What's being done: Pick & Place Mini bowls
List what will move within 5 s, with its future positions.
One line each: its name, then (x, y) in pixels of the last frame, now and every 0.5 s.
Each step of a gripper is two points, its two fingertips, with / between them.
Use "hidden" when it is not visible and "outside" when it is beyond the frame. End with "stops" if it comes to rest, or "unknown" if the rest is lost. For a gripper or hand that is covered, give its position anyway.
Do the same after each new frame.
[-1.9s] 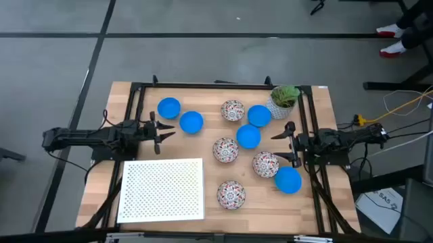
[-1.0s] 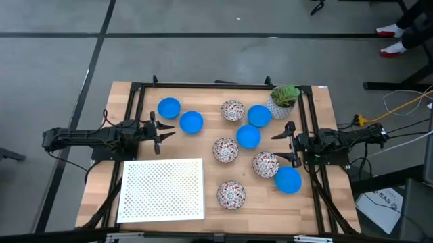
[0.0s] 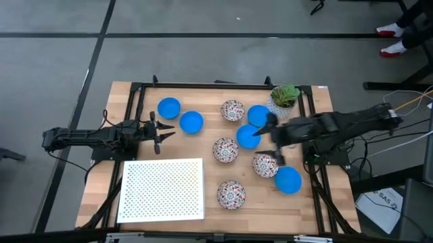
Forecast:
blue mini bowl: (248, 136) (248, 136) (248, 136) (248, 136) (248, 136) (248, 136) (249, 136) (249, 135) (250, 133) (251, 129) (235, 127)
robot's right gripper: (252, 152)/(250, 136) (238, 166)/(238, 151) (237, 175)/(236, 160) (238, 174)/(239, 161) (246, 150)/(248, 137) (246, 149)/(248, 137) (246, 150)/(248, 142) (247, 146)/(247, 146) (249, 143)/(249, 143) (248, 140)/(248, 140) (235, 140)/(235, 140)

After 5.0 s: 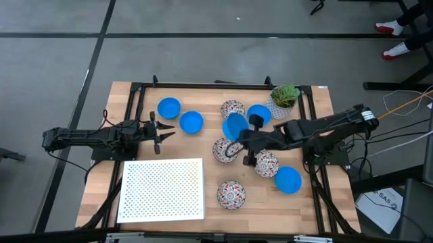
blue mini bowl: (235, 127) (220, 145) (205, 162) (198, 173) (197, 187) (195, 188) (195, 190) (195, 193) (194, 194) (191, 191) (199, 180)
robot's left gripper: (175, 128)/(175, 132) (175, 128)/(175, 132) (175, 128)/(175, 132) (175, 128)/(176, 132) (167, 144)/(163, 151) (172, 149)/(165, 161) (186, 170)/(176, 181) (192, 182)/(182, 191) (181, 193)/(177, 195) (178, 195)/(177, 195) (191, 189)/(191, 189)
robot's right gripper: (235, 140)/(235, 140) (225, 158)/(225, 158) (213, 177)/(213, 177) (208, 184)/(208, 184) (212, 196)/(212, 196) (210, 194)/(210, 194) (212, 198)/(212, 198) (213, 199)/(213, 199) (212, 197)/(210, 195) (206, 188)/(200, 178) (213, 173)/(210, 157)

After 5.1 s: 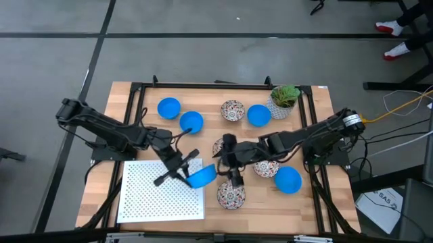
blue mini bowl: (202, 177) (204, 147) (190, 152) (172, 166) (155, 175) (138, 183) (135, 184) stops
robot's left gripper: (195, 184)/(195, 184) (202, 161)/(202, 161) (189, 167)/(189, 167) (170, 183)/(170, 183) (153, 191)/(153, 191) (142, 199)/(142, 199) (142, 196)/(142, 202) (140, 197)/(140, 200) (148, 169)/(147, 170) (160, 144)/(160, 144) (155, 133)/(155, 133)
robot's right gripper: (215, 169)/(213, 154) (223, 164)/(224, 150) (223, 166)/(225, 153) (226, 175)/(226, 161) (224, 178)/(224, 164) (224, 179)/(224, 165) (224, 179)/(224, 165) (223, 179)/(223, 165) (224, 181)/(223, 167) (225, 179)/(224, 166) (224, 167)/(221, 154)

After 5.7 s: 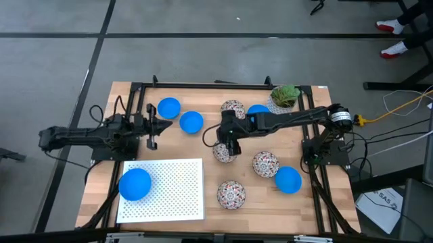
robot's left gripper: (172, 122)/(172, 122) (172, 116)/(172, 116) (172, 111)/(172, 111) (170, 113)/(170, 113) stops
robot's right gripper: (221, 140)/(219, 128) (221, 132)/(220, 120) (223, 128)/(223, 116) (224, 128)/(223, 115) (224, 128)/(223, 115) (225, 128)/(224, 116) (235, 124)/(239, 113) (251, 123)/(257, 113) (255, 129)/(262, 120) (257, 126)/(259, 124) (258, 127)/(258, 127)

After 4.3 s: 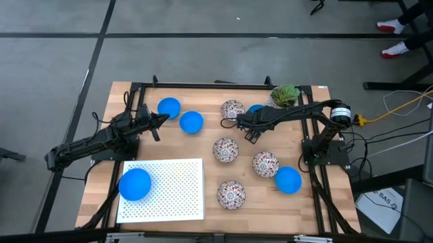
blue mini bowl: (259, 115) hidden (256, 112) (226, 107) (194, 133) (184, 154) (180, 164) (185, 177) (187, 177) (186, 179) (185, 181)
robot's right gripper: (256, 128)/(260, 122) (259, 128)/(259, 127) (251, 123)/(251, 123) (225, 122)/(225, 122) (204, 145)/(204, 145) (197, 163)/(196, 163) (193, 171)/(193, 170) (199, 181)/(199, 180) (201, 181)/(200, 180) (200, 184)/(199, 183) (199, 187)/(195, 185)

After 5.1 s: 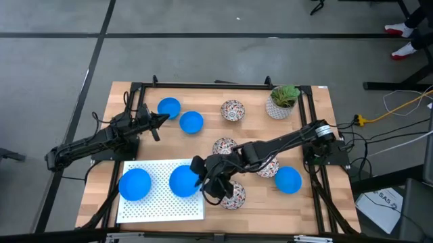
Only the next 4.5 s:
blue mini bowl: (288, 180) (288, 180) (288, 180) (288, 180) (288, 180) (288, 180) (288, 180) (286, 182) (284, 183) (281, 187)
robot's right gripper: (199, 188)/(194, 184) (213, 182)/(206, 172) (230, 180)/(231, 169) (246, 185)/(253, 177) (268, 185)/(274, 176) (273, 193)/(280, 185) (276, 191)/(283, 185) (274, 192)/(281, 186) (273, 191)/(273, 190) (272, 198)/(272, 197)

